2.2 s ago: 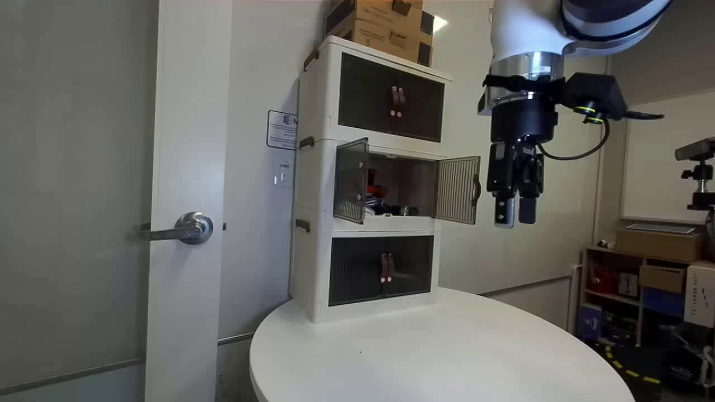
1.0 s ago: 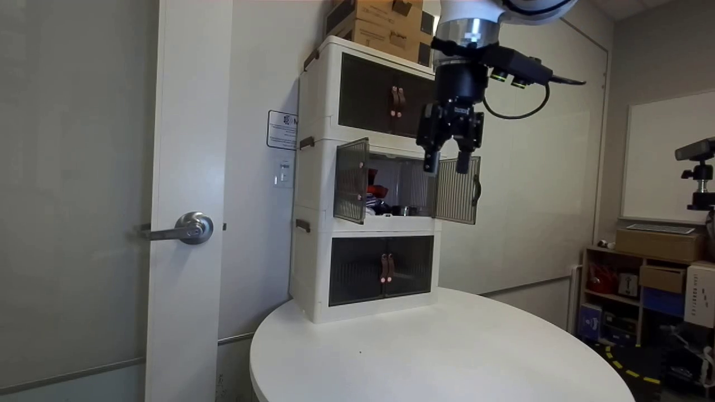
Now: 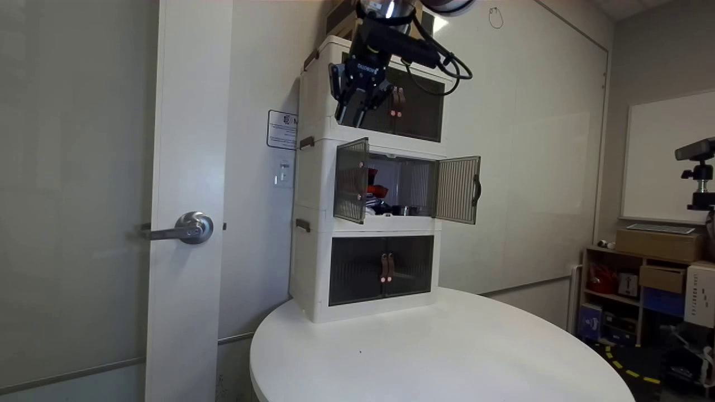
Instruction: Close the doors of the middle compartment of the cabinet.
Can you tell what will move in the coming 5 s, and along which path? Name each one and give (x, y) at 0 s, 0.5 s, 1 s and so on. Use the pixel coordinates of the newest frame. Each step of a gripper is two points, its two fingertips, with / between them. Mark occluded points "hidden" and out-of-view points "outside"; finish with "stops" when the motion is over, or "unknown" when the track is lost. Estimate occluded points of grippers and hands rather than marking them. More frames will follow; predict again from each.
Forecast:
ribbed translucent cabinet door: (350, 181) (350, 181) (350, 181) (357, 182) stops
gripper: (354, 126)/(338, 123) (340, 136)/(340, 136) (350, 147)/(350, 147) (357, 171)/(357, 171) (369, 175)/(368, 175) (376, 175)/(375, 175) (386, 172)/(386, 172) (383, 173)/(382, 173) (366, 176)/(365, 176) (366, 179)/(366, 179) (370, 182)/(356, 182)

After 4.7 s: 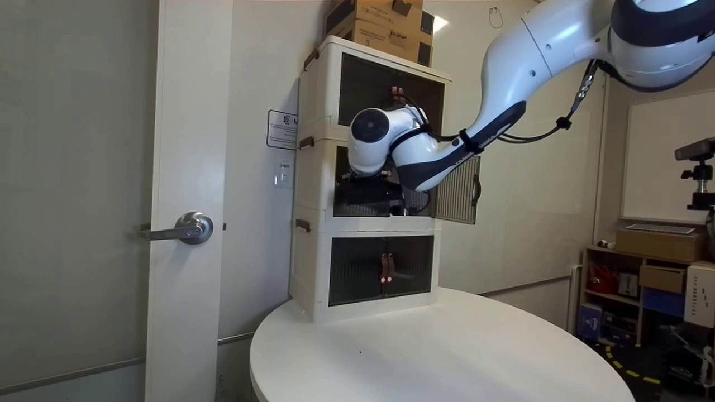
ribbed translucent cabinet door: (457, 190) (457, 190) (457, 190) (457, 190) (457, 190) (457, 190) (457, 190) (457, 190) (452, 190) (443, 189) (435, 189)
gripper: (365, 185)/(360, 185) (383, 175)/(361, 174) (416, 187)/(385, 189) (486, 160)/(458, 172) (511, 129)/(481, 137) (529, 130)/(496, 132) (528, 148)/(496, 148) (517, 165)/(502, 165) (499, 170)/(499, 170) (475, 180)/(475, 180) (448, 177)/(447, 177)

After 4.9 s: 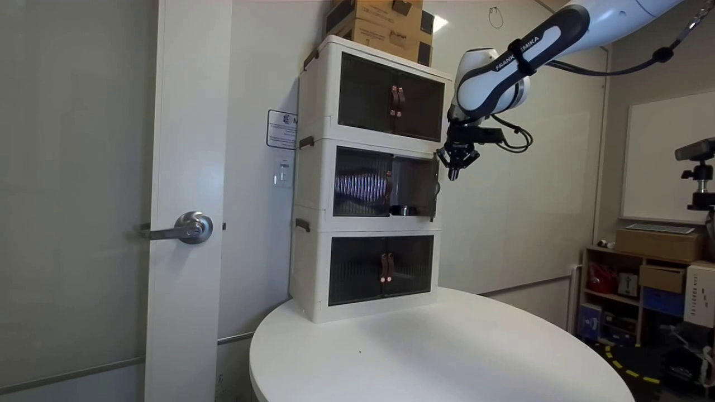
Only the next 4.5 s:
ribbed translucent cabinet door: (436, 189) (428, 188) (422, 188) (420, 188) (418, 187) stops
gripper: (452, 180)/(452, 180) (424, 166)/(423, 166) (417, 170)/(417, 170) (423, 164)/(423, 164) (421, 176)/(420, 176) (413, 174)/(413, 174) (410, 182)/(410, 182) (416, 187)/(405, 187) (453, 195)/(427, 200) (504, 160)/(477, 174)

